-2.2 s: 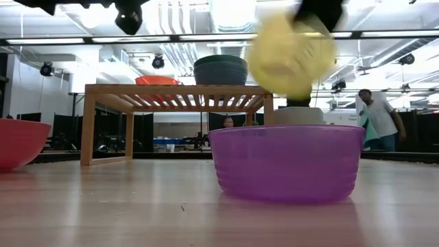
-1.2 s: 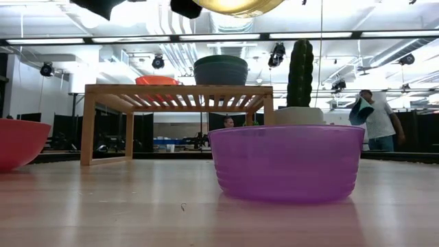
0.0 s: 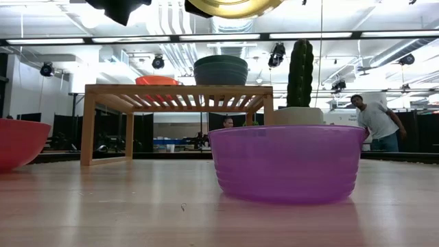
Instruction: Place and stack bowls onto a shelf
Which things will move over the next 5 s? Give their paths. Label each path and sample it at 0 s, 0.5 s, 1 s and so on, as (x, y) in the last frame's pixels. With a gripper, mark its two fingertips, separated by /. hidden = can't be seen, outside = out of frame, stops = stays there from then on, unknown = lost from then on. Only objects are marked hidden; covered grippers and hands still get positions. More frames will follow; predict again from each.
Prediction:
yellow bowl: (235, 0) (237, 0) (197, 13) (163, 12) (155, 54) (158, 71) (157, 72) (157, 73) (157, 73) (156, 82) (156, 82)
robot's left gripper: outside outside outside outside (154, 40)/(154, 40) (158, 60)/(158, 60) (158, 61)/(158, 61) (158, 51)/(158, 50) (160, 48)/(160, 48) (160, 68)/(160, 68) (157, 55)/(157, 55)

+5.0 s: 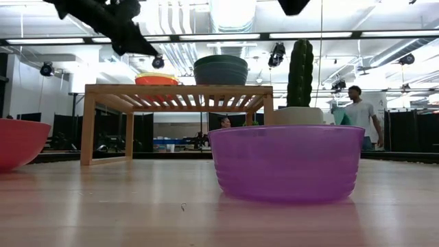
lime green bowl: hidden hidden hidden hidden hidden hidden (308, 122) (282, 69) (252, 29) (229, 0) (222, 0)
robot's left gripper: (157, 55)/(157, 55) (144, 28)/(144, 28) (137, 4)/(137, 4) outside outside outside outside outside outside outside outside
robot's right gripper: outside outside/(245, 11) (292, 88)/(302, 93) (300, 118)/(307, 118) (300, 140)/(304, 139) (308, 149)/(309, 149) (299, 127)/(299, 127) (278, 18)/(278, 18) outside outside outside

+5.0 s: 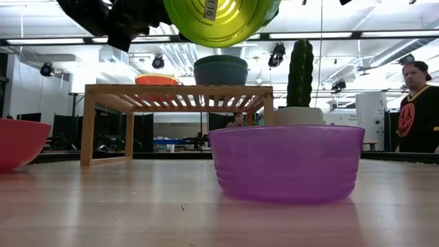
lime green bowl: (222, 0) (217, 2) (212, 4) (179, 28) (153, 50) (156, 68) (158, 79) stops
purple bowl: (287, 163) (287, 163) (287, 163) (287, 163) (287, 163) (287, 163) (287, 163) (287, 163) (287, 163) (286, 162) (269, 160)
robot's left gripper: outside outside outside (154, 4)/(154, 4) (153, 46)/(153, 46) (160, 71)/(160, 71) (159, 69)/(158, 68) (160, 26)/(157, 18) (146, 2)/outside outside outside
robot's right gripper: outside outside outside outside outside outside outside (260, 15)/(261, 35) (291, 100)/(301, 109) (287, 153)/(295, 154) (286, 148)/(286, 149)

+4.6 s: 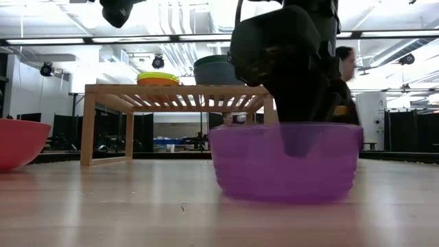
purple bowl: (285, 162) (265, 160) (220, 116) (207, 103) (203, 97) (191, 84) (175, 69) (159, 52) (151, 52) (155, 71) (156, 74)
robot's left gripper: outside (142, 0)/outside (172, 32)/(165, 19) (183, 73)/(181, 65) (185, 83)/(185, 77) (184, 81)/(184, 81) (164, 45)/(164, 45) (144, 16)/(144, 16) (144, 57)/(144, 57) (150, 66)/(150, 66) (151, 65)/(153, 64)
robot's right gripper: (288, 156)/(296, 157) (276, 137)/(276, 137) (237, 93)/(237, 93) (227, 80)/(227, 80) (223, 75)/(223, 75) (212, 72)/(218, 71) (217, 31)/(229, 34) (223, 23)/(234, 27) (227, 33)/(238, 37) stops

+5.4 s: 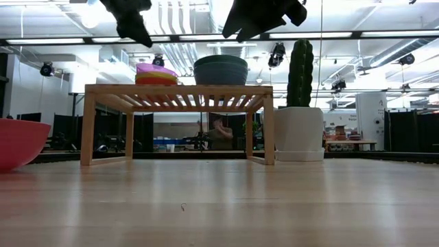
red bowl: (1, 144) (1, 144) (1, 144) (1, 144) (1, 144) (1, 144) (29, 142) (107, 52) (179, 14) (207, 33) (214, 45)
robot's left gripper: (151, 47)/(151, 46) (145, 73)/(145, 73) (130, 45)/(130, 44) (58, 53)/(58, 53) (35, 95)/(36, 94) (25, 123)/(27, 125) (26, 144)/(26, 144) (45, 32)/(45, 32) outside (202, 27)/(202, 27) (207, 40)/(207, 40)
robot's right gripper: (227, 35)/(239, 38) (228, 36)/(240, 40) (237, 55)/(248, 57) (242, 65)/(253, 65) (243, 63)/(254, 64) (244, 61)/(254, 62) (244, 61)/(254, 62) (251, 52)/(260, 54) (289, 23)/(292, 29) (293, 20)/(295, 26) (295, 23)/(297, 29)

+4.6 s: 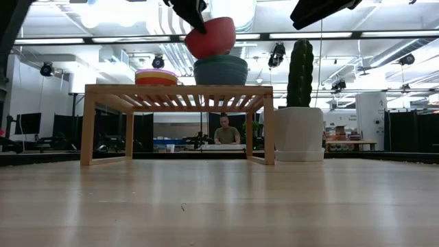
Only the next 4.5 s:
red bowl: (211, 39) (215, 46) (219, 53) (221, 57) (221, 60) stops
robot's left gripper: (204, 32)/(204, 32) (208, 44)/(208, 44) (214, 47)/(212, 46) (225, 32)/(223, 31) (222, 40)/(222, 40) (221, 45)/(221, 45) (226, 29)/(226, 29) outside outside outside
robot's right gripper: (294, 21)/(296, 27) (295, 23)/(297, 29) (293, 22)/(296, 27) (292, 22)/(295, 26) (292, 22)/(295, 26) (292, 21)/(294, 26) (291, 21)/(294, 25) (269, 11)/(270, 11) (229, 17)/(229, 17) (234, 43)/(234, 43)

